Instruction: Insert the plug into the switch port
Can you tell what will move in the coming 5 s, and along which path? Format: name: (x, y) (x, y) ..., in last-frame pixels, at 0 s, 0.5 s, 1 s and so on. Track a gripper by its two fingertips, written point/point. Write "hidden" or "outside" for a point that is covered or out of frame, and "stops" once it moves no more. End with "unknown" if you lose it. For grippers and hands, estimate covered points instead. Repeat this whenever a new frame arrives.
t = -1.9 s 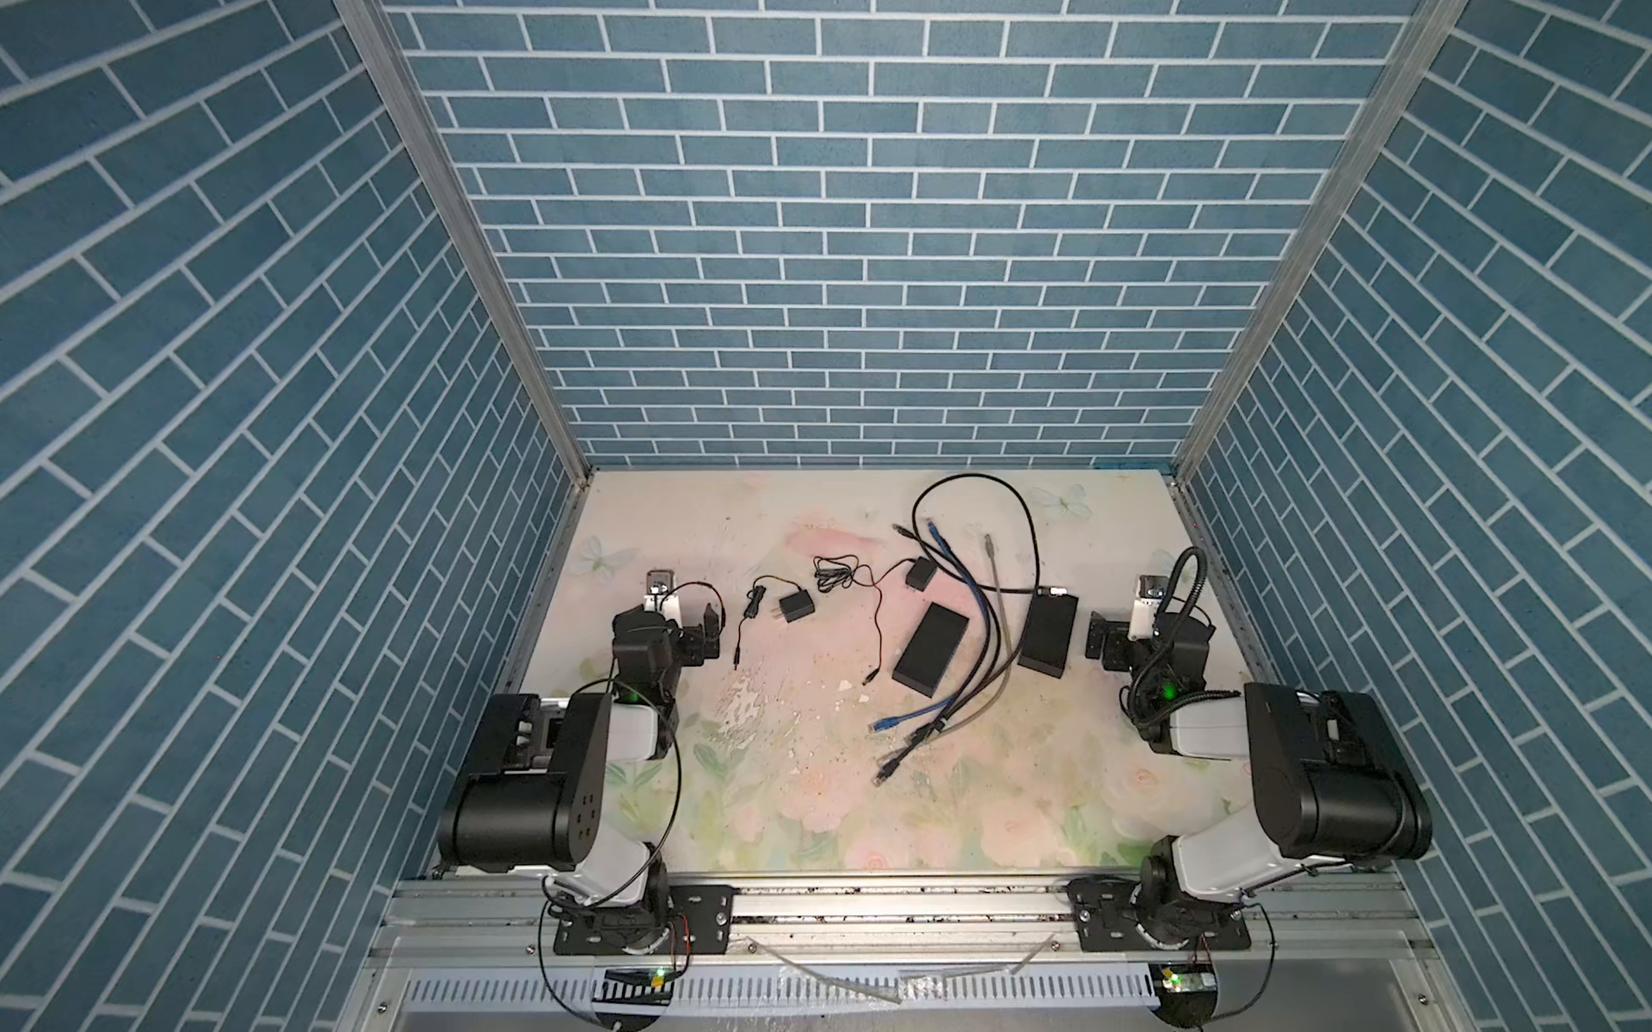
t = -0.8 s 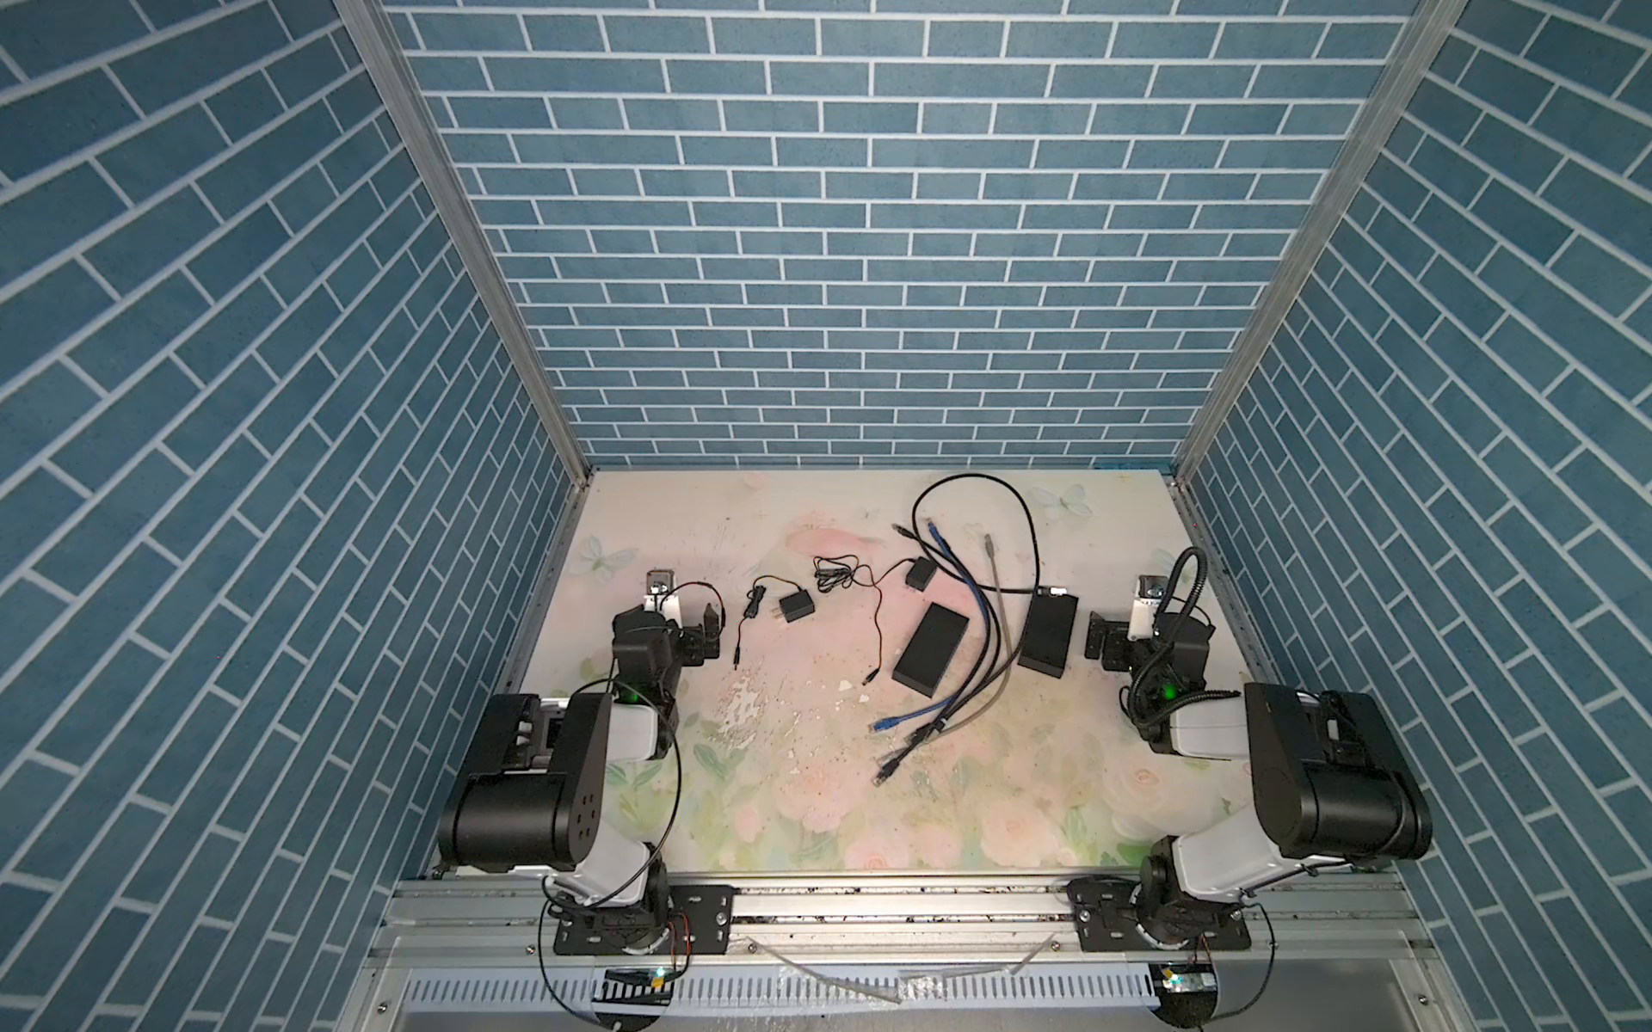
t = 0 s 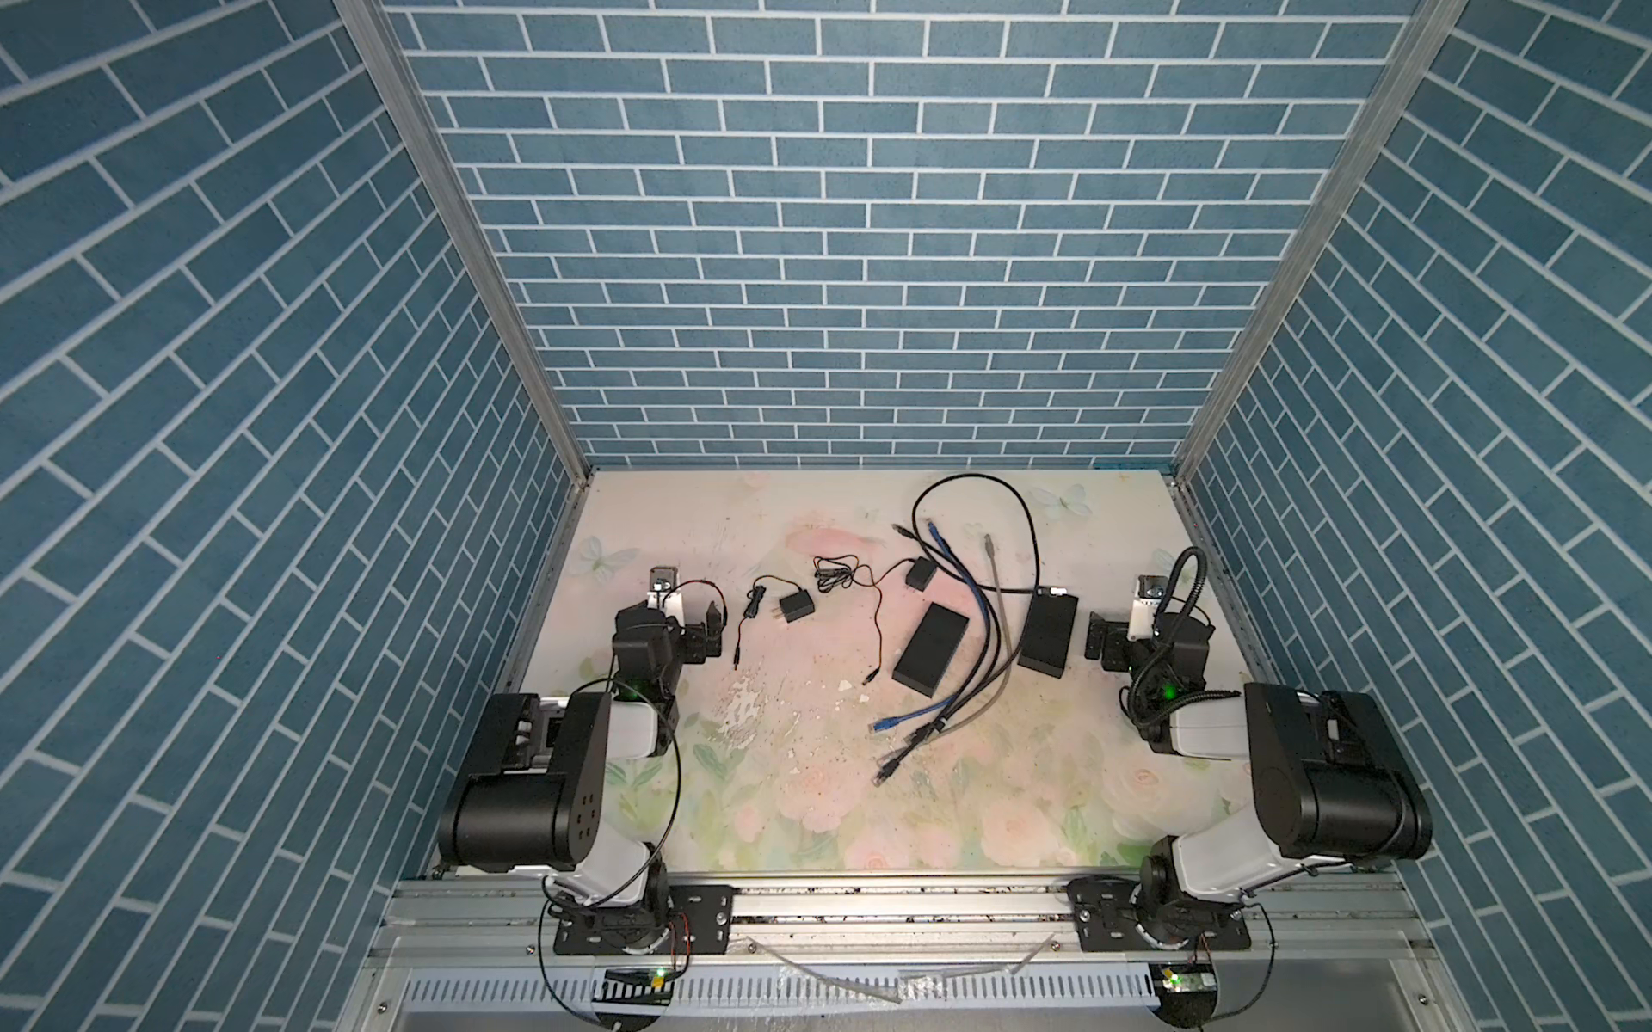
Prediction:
robot's left gripper: (649, 604)/(712, 606) (622, 584)/(688, 576) (673, 588)/(740, 580) (792, 601)/(856, 609) (859, 590)/(919, 607) (901, 610)/(958, 635) (905, 624)/(957, 652) (909, 631)/(944, 652) (899, 624)/(936, 648) (910, 602)/(944, 635) (910, 613)/(936, 657)
robot's right gripper: (1095, 615)/(1156, 620) (1105, 587)/(1165, 591) (1103, 579)/(1166, 598) (1065, 611)/(1124, 629) (1066, 611)/(1127, 630) (1066, 616)/(1126, 634) (1065, 618)/(1125, 636) (1064, 620)/(1124, 638) (1059, 611)/(1118, 629) (1054, 601)/(1111, 619) (1048, 600)/(1104, 618)

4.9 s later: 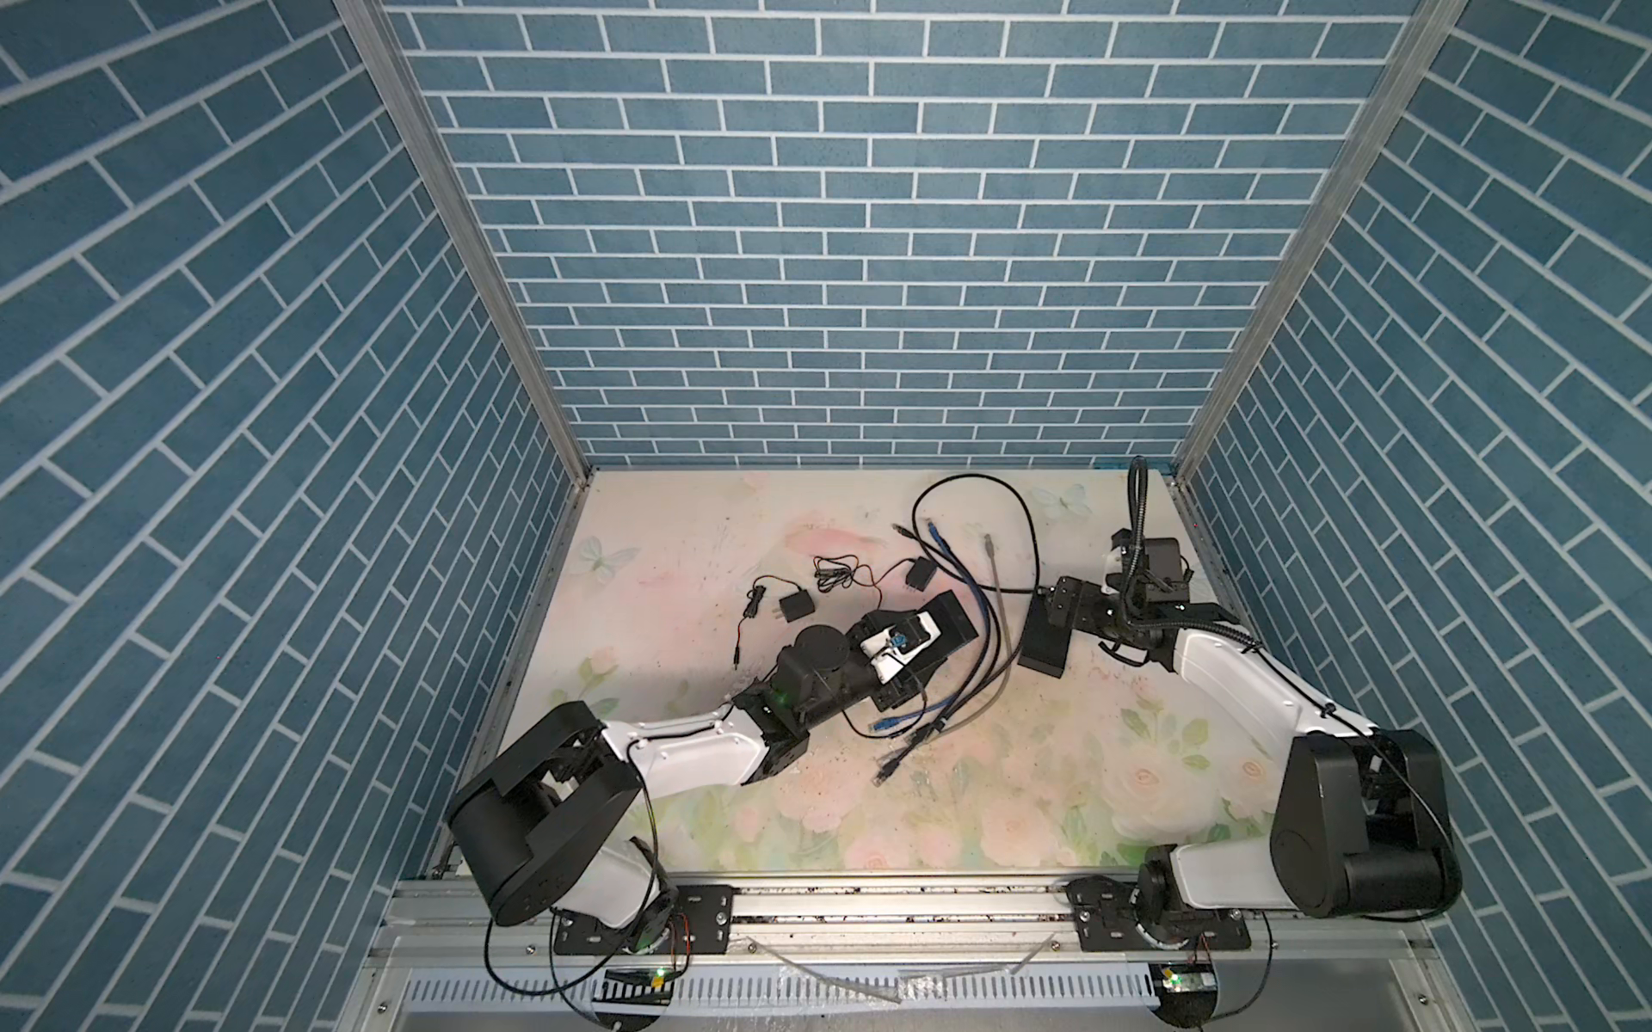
black network switch: (924, 640) (910, 651) (885, 656) (818, 631) (744, 615) (675, 634) (663, 646) stops
robot's left gripper: (915, 613)/(942, 655) (902, 623)/(924, 672) (898, 630)/(919, 682) (829, 613)/(864, 651) (719, 607)/(768, 623) (634, 641)/(689, 642) (638, 647)/(693, 650) stops
robot's right gripper: (1049, 599)/(1105, 617) (1039, 604)/(1094, 620) (1023, 607)/(1078, 619) (969, 589)/(1019, 592) (870, 600)/(911, 591) (793, 618)/(825, 608) (742, 633)/(770, 622) (731, 641)/(757, 631) (723, 649)/(749, 633) (748, 647)/(758, 639) (832, 646)/(833, 645)

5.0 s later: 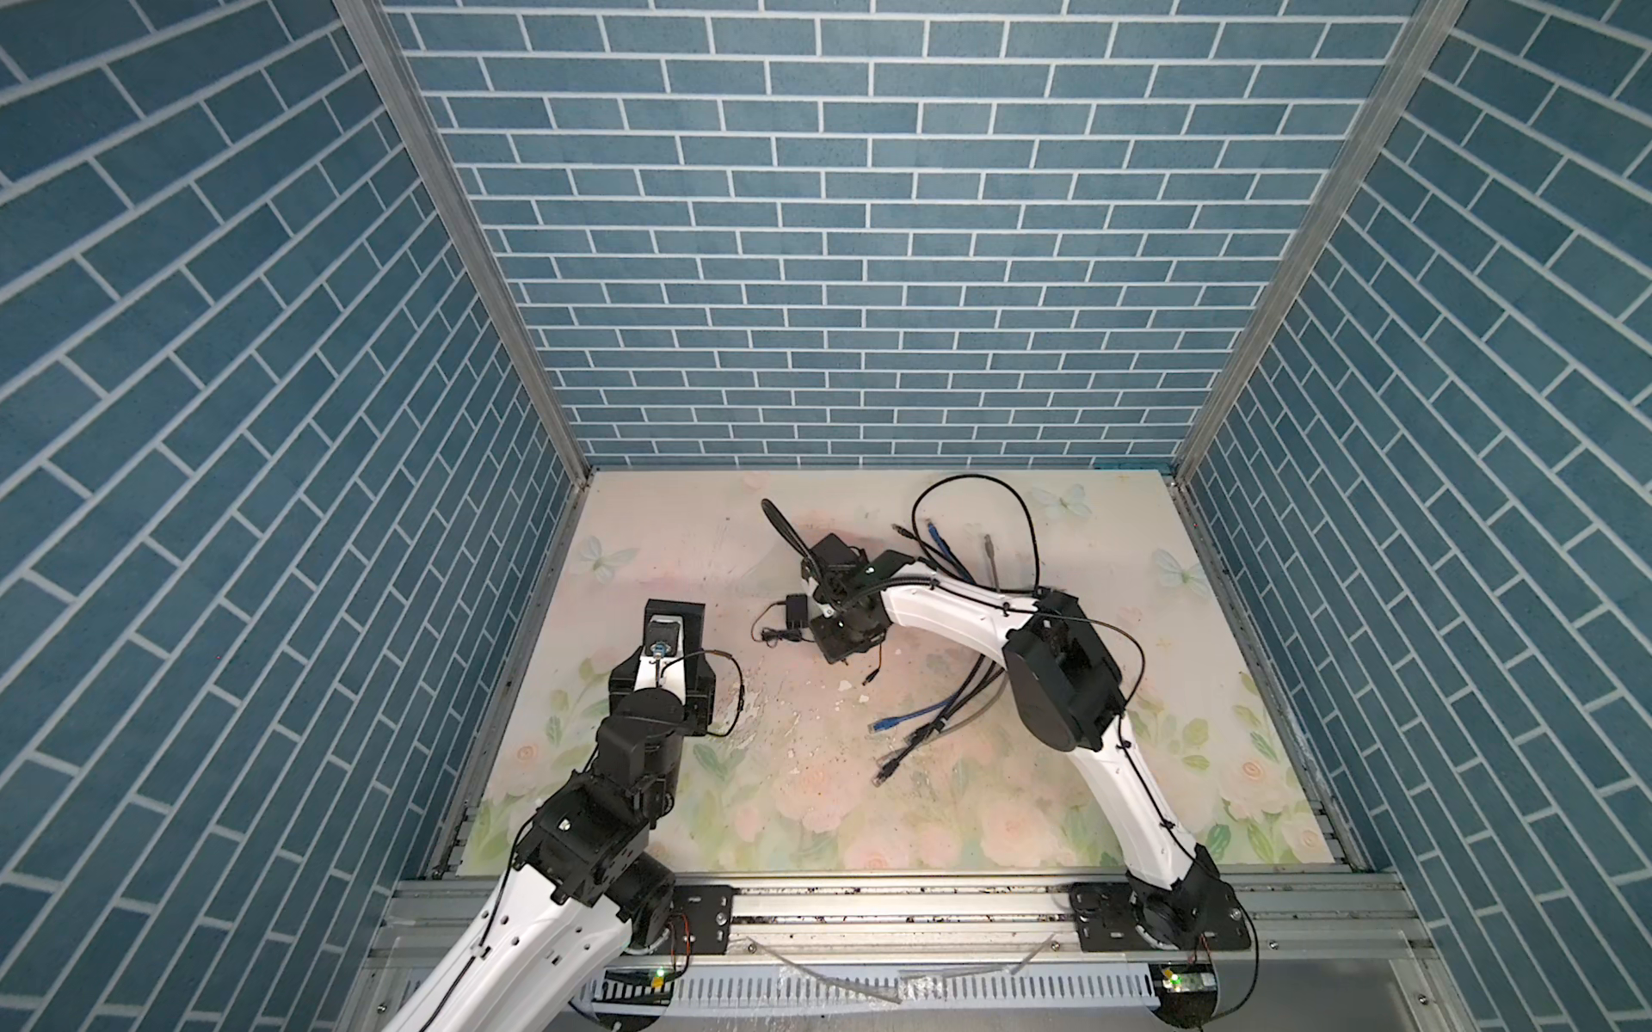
black network switch: (669, 650) (723, 643) (769, 645) (799, 654) (829, 648) (847, 637) (849, 631) (847, 627) (845, 625) (842, 622) (826, 631)
black power adapter with plug cord: (790, 622) (810, 626) (827, 614) (835, 605) (836, 591) (839, 591) (839, 589) (840, 588) (842, 587) (844, 586) (855, 607)
robot's left gripper: (646, 650)/(700, 653) (703, 642)/(752, 654) (748, 640)/(792, 661) (777, 643)/(817, 669) (813, 632)/(848, 664) (835, 615)/(869, 649) (838, 607)/(872, 641) (838, 606)/(873, 639) (839, 604)/(874, 636) (837, 603)/(871, 636) (803, 617)/(841, 651)
robot's right gripper: (831, 646)/(833, 645) (884, 654)/(885, 653) (867, 616)/(868, 615) (864, 553)/(865, 553) (857, 544)/(858, 543) (865, 564)/(865, 563) (866, 566)/(867, 566) (861, 567)/(862, 566) (860, 566)/(861, 565) (874, 555)/(875, 555) (906, 618)/(906, 617)

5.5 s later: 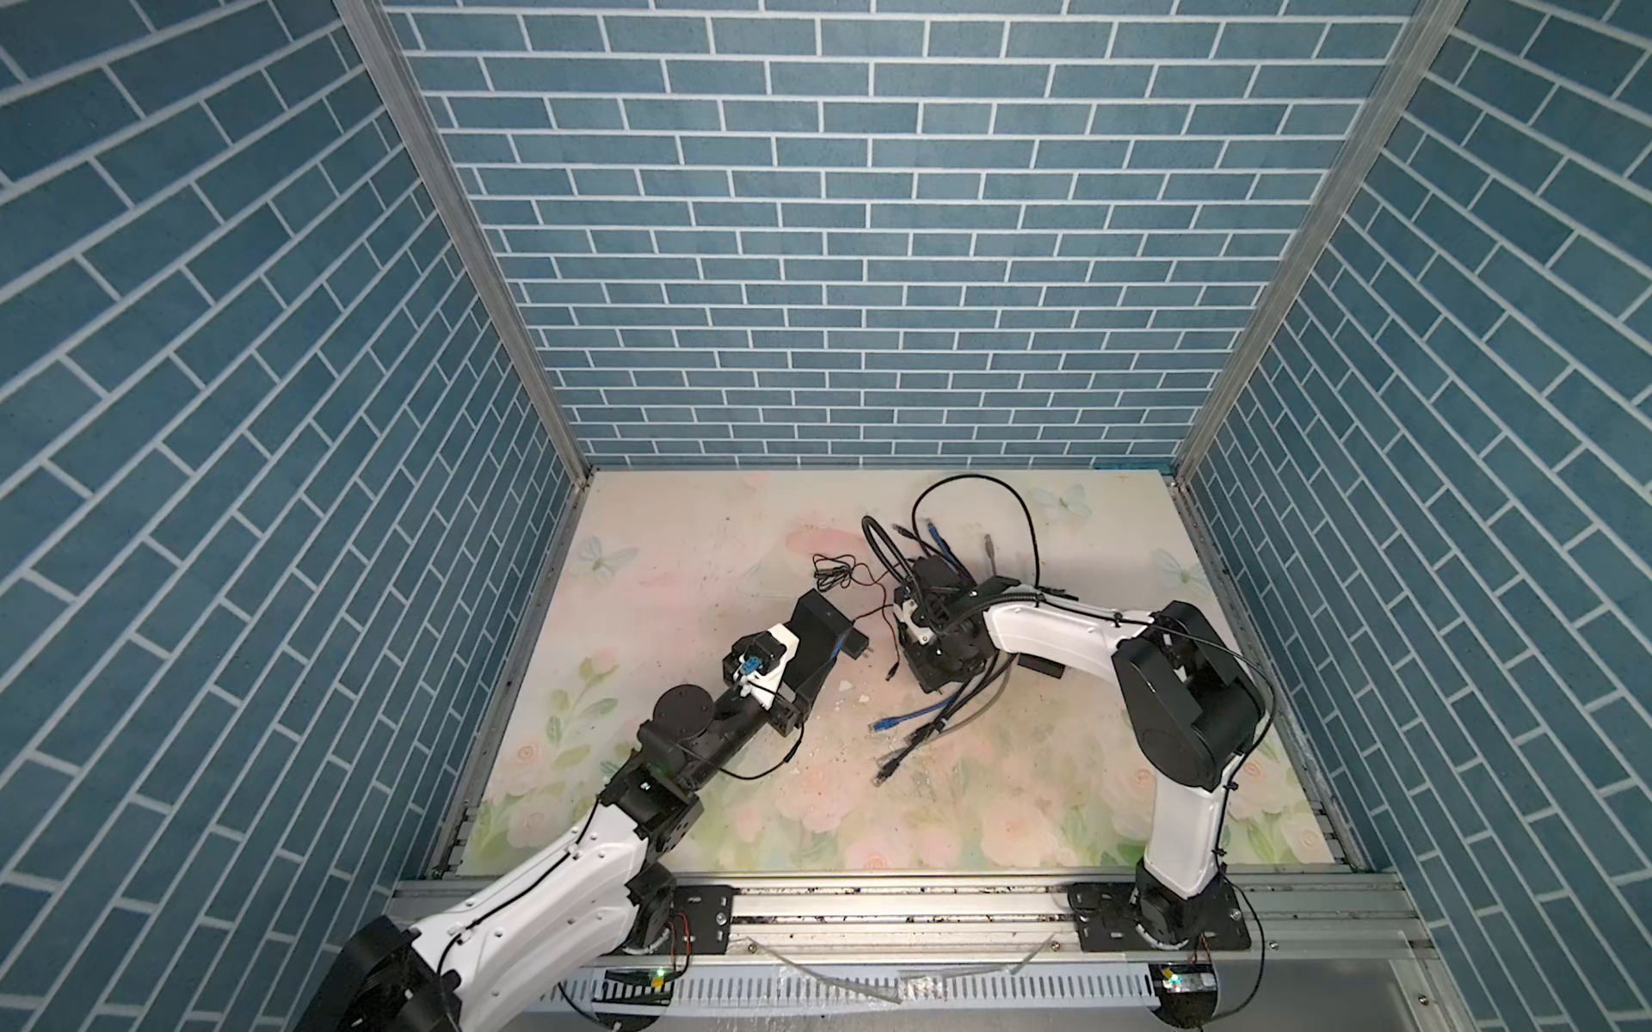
black network switch: (808, 642) (807, 645) (804, 648) (803, 648) (803, 649) (808, 650) (821, 653) (833, 645) (839, 632) stops
black power adapter with plug cord: (867, 632) (867, 632) (867, 632) (867, 632) (866, 631) (863, 620) (862, 603) (855, 594) (847, 591) stops
robot's left gripper: (795, 625)/(833, 659) (792, 631)/(831, 665) (790, 632)/(829, 665) (790, 632)/(829, 666) (789, 632)/(828, 665) (793, 633)/(831, 667) (810, 635)/(845, 671) (820, 629)/(854, 665) (826, 614)/(861, 648) stops
robot's right gripper: (926, 675)/(926, 674) (926, 677)/(941, 668) (925, 681)/(940, 674) (926, 685)/(935, 681) (928, 683)/(930, 682) (899, 580)/(902, 579) (881, 556)/(883, 555) (871, 556)/(872, 554) (867, 580)/(868, 578) stops

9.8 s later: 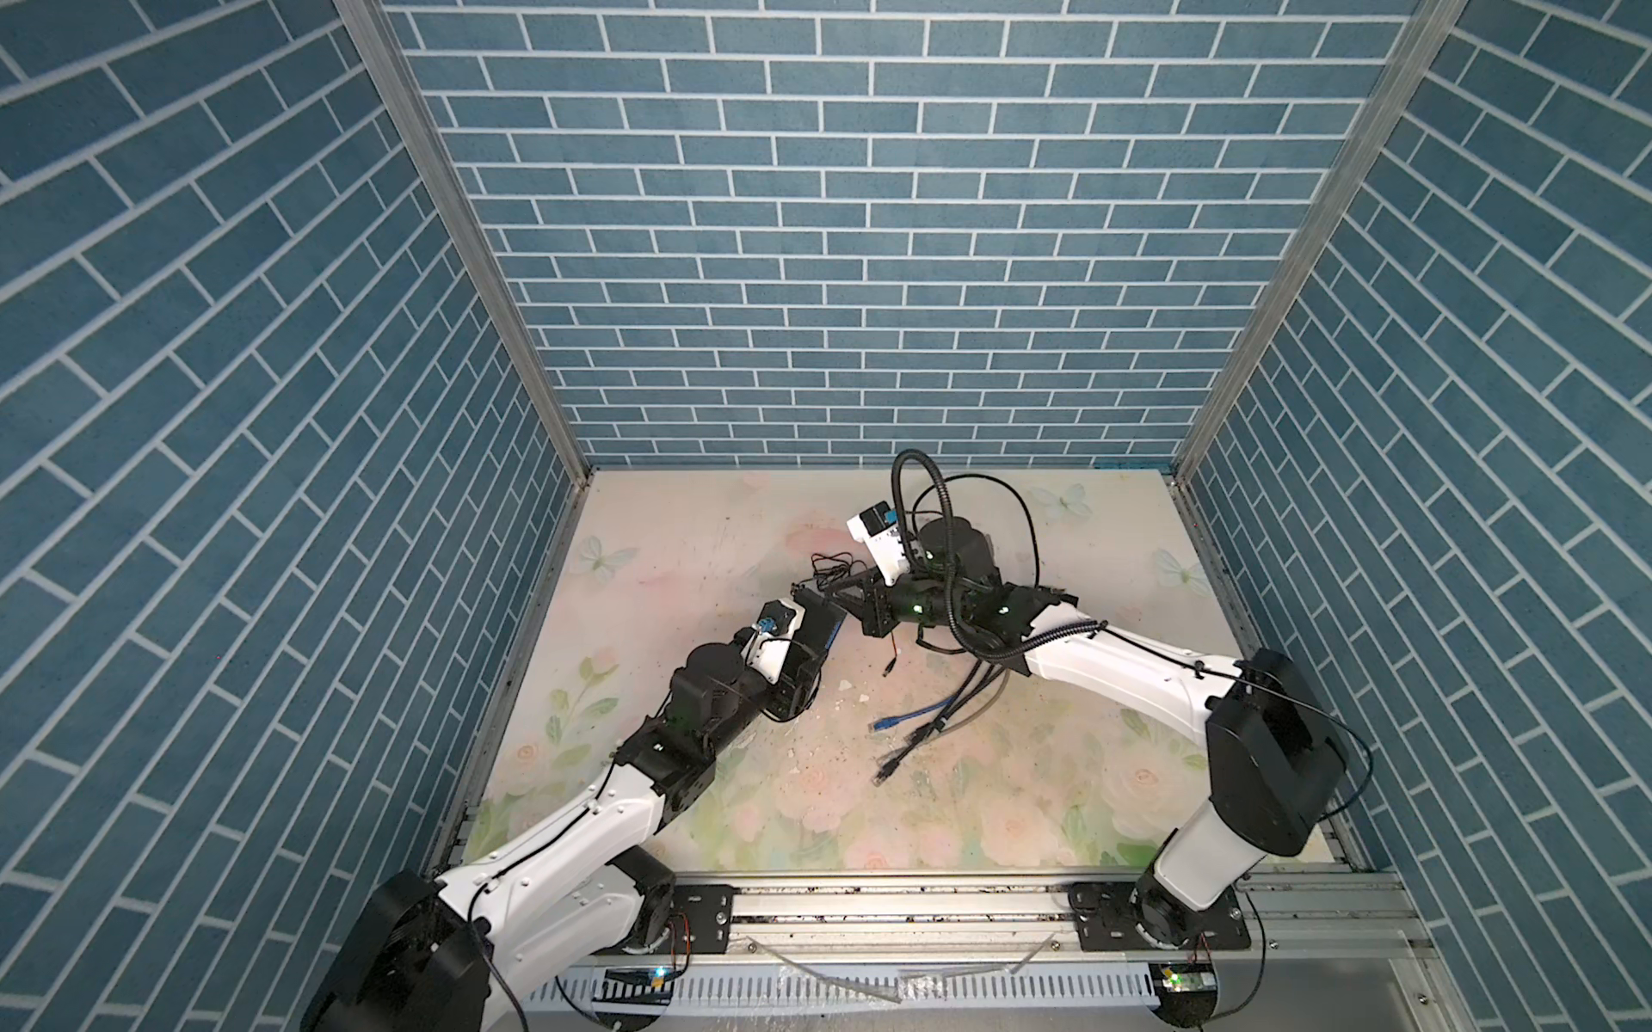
black network switch: (808, 637) (803, 676) (801, 689) (798, 702) (795, 697) stops
robot's left gripper: (788, 626)/(827, 651) (787, 661)/(825, 685) (785, 678)/(825, 694) (783, 694)/(823, 709) (779, 674)/(818, 688) (767, 648)/(825, 671) (753, 628)/(816, 641) (764, 656)/(824, 657) (768, 650)/(826, 654) (763, 643)/(822, 648) (758, 641)/(819, 645)
robot's right gripper: (828, 596)/(830, 595) (840, 623)/(843, 621) (899, 580)/(923, 573) (920, 559)/(947, 549) (931, 564)/(964, 543) (938, 593)/(965, 561) (958, 630)/(976, 594) (974, 697)/(980, 664) (968, 698)/(970, 668) (964, 708)/(964, 682) (959, 702)/(959, 693)

